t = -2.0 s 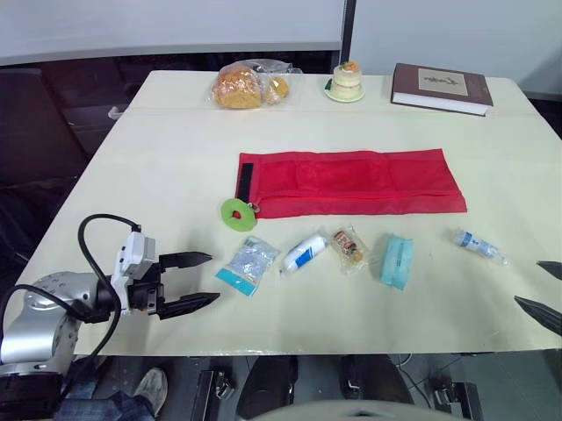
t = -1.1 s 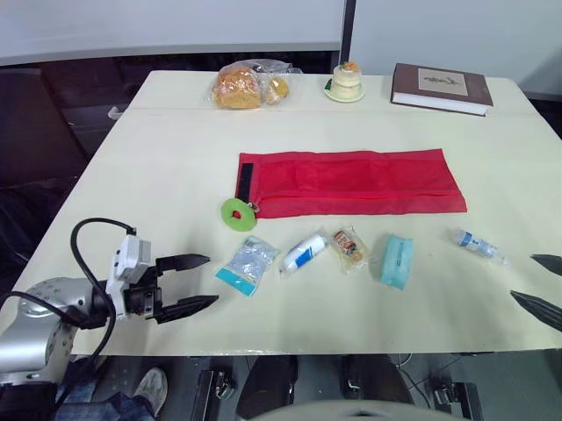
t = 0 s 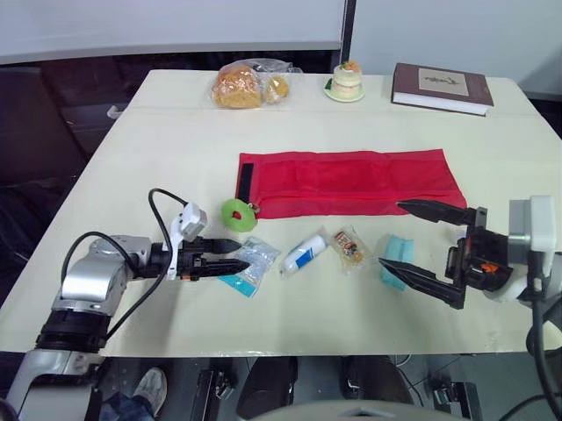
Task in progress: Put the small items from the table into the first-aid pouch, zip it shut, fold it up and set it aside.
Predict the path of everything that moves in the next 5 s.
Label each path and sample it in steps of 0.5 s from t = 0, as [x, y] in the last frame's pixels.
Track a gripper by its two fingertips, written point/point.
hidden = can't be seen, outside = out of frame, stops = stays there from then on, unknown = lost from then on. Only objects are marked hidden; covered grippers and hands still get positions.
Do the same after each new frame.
red first-aid pouch: [348, 184] [348, 184] [348, 184] [348, 184] [348, 184] [348, 184] [348, 184] [348, 184] [353, 184] [362, 183] [372, 183]
clear packet with blue strip: [250, 267] [264, 249] [306, 179] [330, 159] [332, 162] [333, 164] [347, 180] [359, 201] [356, 210] [343, 210] [336, 213]
left gripper: [242, 246]/[251, 265] [262, 243]/[263, 246] [303, 177]/[304, 179] [326, 158]/[328, 161] [326, 163]/[328, 166] [326, 168]/[328, 171] [288, 165]/[303, 178] [274, 171]/[287, 194] [280, 178]/[289, 199] [300, 188]/[304, 195] [314, 190]/[317, 195]
right gripper: [396, 203]/[378, 258] [393, 200]/[373, 250] [382, 185]/[354, 209] [358, 179]/[333, 177] [350, 173]/[334, 173] [342, 168]/[335, 168] [352, 180]/[348, 181] [364, 201]/[360, 203] [361, 210]/[358, 211] [349, 210]/[345, 211] [341, 213]/[338, 215]

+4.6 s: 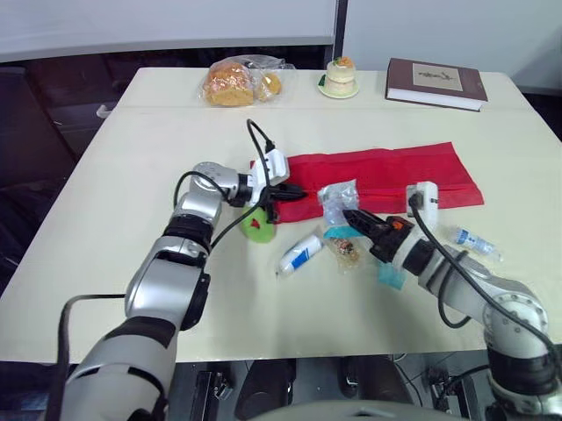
red first-aid pouch: [364, 182] [374, 183] [384, 183] [387, 183] [387, 183] [384, 176] [383, 183] [384, 186] [387, 186] stops
clear packet with blue strip: [341, 210] [335, 214] [330, 218] [327, 212] [325, 202] [327, 205] [325, 209] [327, 212] [328, 212] [329, 210] [331, 206]
left gripper: [304, 189]/[307, 195] [317, 191]/[319, 196] [329, 192]/[331, 196] [331, 190]/[333, 194] [330, 187]/[332, 191] [331, 191]/[333, 195] [331, 197]/[332, 201] [334, 201]/[335, 204] [337, 202]/[339, 206] [338, 204]/[340, 208] [339, 206]/[341, 210]
right gripper: [346, 210]/[342, 211] [340, 214]/[336, 216] [334, 218]/[330, 221] [333, 209]/[329, 211] [333, 196]/[329, 197] [334, 196]/[330, 198] [336, 209]/[332, 211] [330, 217]/[326, 220] [324, 216]/[321, 219] [327, 217]/[324, 220] [334, 221]/[330, 223]

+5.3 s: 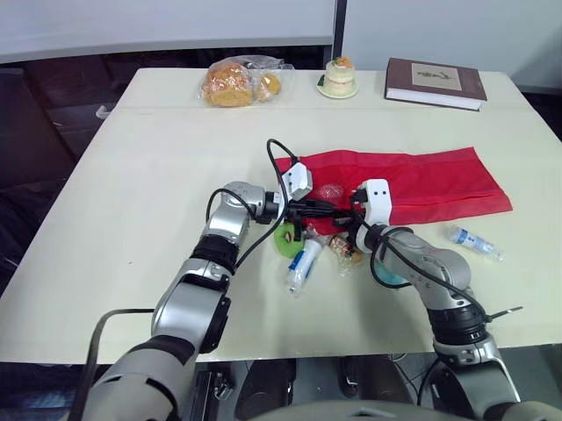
red first-aid pouch: [390, 188] [384, 182] [380, 187] [356, 189] [351, 191] [351, 193] [352, 193] [352, 193] [351, 191] [348, 189] [344, 190]
clear packet with blue strip: [331, 203] [328, 198] [314, 197] [284, 196] [279, 198] [278, 199] [278, 199] [278, 199] [277, 196] [273, 192] hidden
left gripper: [339, 208]/[341, 211] [336, 205]/[338, 209] [324, 197]/[326, 200] [292, 198]/[294, 202] [287, 186]/[290, 209] [313, 177]/[317, 209] [331, 177]/[337, 208] [335, 187]/[340, 208] [334, 194]/[336, 197] [329, 186]/[331, 189] [325, 189]/[327, 191]
right gripper: [336, 219]/[333, 222] [331, 216]/[328, 218] [356, 211]/[352, 214] [402, 210]/[399, 212] [427, 209]/[403, 229] [437, 205]/[405, 232] [438, 205]/[405, 232] [441, 207]/[408, 234] [452, 213]/[418, 242] [498, 220]/[464, 258] [431, 222]/[412, 263]

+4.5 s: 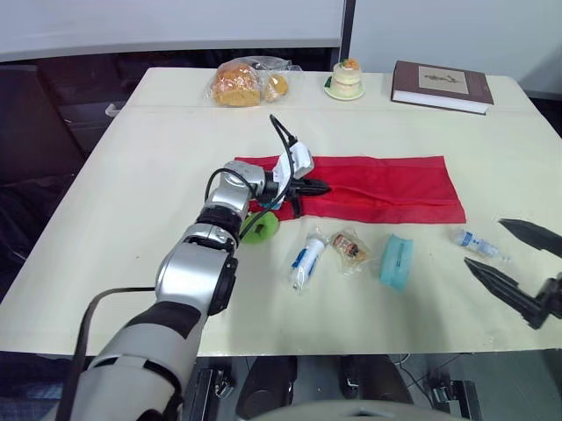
red first-aid pouch: [348, 189] [344, 190] [340, 190] [336, 190] [336, 190] [336, 190] [336, 190] [339, 191] [345, 194] [351, 197] [364, 195]
clear packet with blue strip: [273, 192] hidden hidden hidden hidden hidden hidden hidden hidden hidden [284, 209]
white bandage roll with blue label: [306, 262] [306, 263] [305, 263] [305, 263] [303, 257] [300, 251] [298, 246] [304, 237] [324, 222] [344, 206] [349, 199]
left gripper: [329, 186]/[331, 189] [325, 189]/[327, 191] [321, 191]/[323, 194] [317, 194]/[319, 196] [317, 193]/[319, 196] [317, 193]/[319, 196] [318, 193]/[319, 196] [321, 193]/[323, 197] [330, 194]/[332, 198] [338, 195]/[340, 199] [343, 196]/[345, 200]
right gripper: [498, 220]/[464, 258] [431, 222]/[412, 263] [364, 225]/[361, 267] [298, 227]/[310, 272] [303, 239]/[308, 258] [305, 243]/[305, 248] [300, 238]/[300, 244] [306, 229]/[304, 236] [325, 215]/[323, 221] [345, 201]/[342, 206] [352, 187]/[350, 191]

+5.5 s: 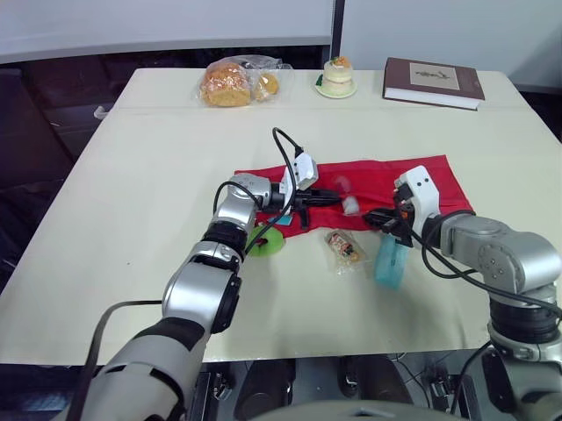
clear packet with blue strip: [281, 207] [281, 207] [280, 206] [272, 203] [269, 200] [269, 200] [270, 199] [273, 199] [273, 199] [282, 203] [287, 207]
white bandage roll with blue label: [348, 196] [344, 189] [338, 184] [330, 181] [327, 180] [327, 180] [328, 180] [332, 180] [332, 180] [339, 182] [342, 184]
small blue-and-white roll: hidden [479, 246] [479, 246] [479, 246] [479, 246] [479, 246] [479, 246] [479, 246] [479, 254] [462, 220] [417, 207]
left gripper: [340, 196]/[342, 200] [342, 196]/[343, 200] [340, 196]/[342, 199] [330, 193]/[332, 195] [326, 192]/[328, 194] [327, 192]/[329, 195] [328, 193]/[329, 196] [332, 193]/[334, 196] [334, 194]/[335, 196] [342, 195]/[343, 198] [348, 198]/[349, 201]
right gripper: [365, 213]/[362, 217] [350, 201]/[347, 204] [349, 206]/[346, 209] [443, 212]/[422, 235] [507, 222]/[477, 257] [534, 236]/[506, 271] [560, 250]/[535, 285] [490, 242]/[465, 268] [486, 251]/[478, 261] [468, 220]/[462, 225] [421, 208]/[417, 214]

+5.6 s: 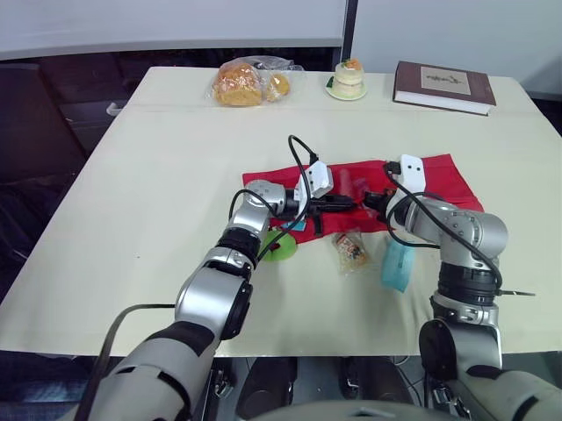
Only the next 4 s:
red first-aid pouch: [361, 196] [359, 196] [357, 196] [354, 195] [349, 194] [344, 193] [343, 193] [346, 194] [350, 194]
clear packet with blue strip: [293, 212] [292, 212] [290, 212] [285, 210] [278, 205] [272, 201] [271, 199] [273, 197] [276, 199]
white bandage roll with blue label: [346, 186] [345, 186] [343, 185] [339, 184] [334, 183] [329, 182] [327, 181] [331, 182] [335, 183]
small blue-and-white roll: [363, 192] [362, 189] [361, 186] [357, 183] [351, 182] [346, 181] [344, 181] [349, 182] [352, 182]
left gripper: [355, 202]/[357, 205] [353, 201]/[354, 205] [350, 201]/[352, 205] [345, 199]/[347, 203] [337, 197]/[339, 200] [330, 196]/[331, 199] [328, 196]/[330, 199] [333, 198]/[335, 201] [337, 199]/[338, 201]
right gripper: [365, 194]/[363, 200] [364, 197]/[362, 202] [363, 200]/[360, 204] [390, 206]/[385, 213] [436, 214]/[425, 226] [508, 234]/[494, 258] [513, 243]/[495, 280] [390, 227]/[368, 266] [367, 242]/[359, 257]

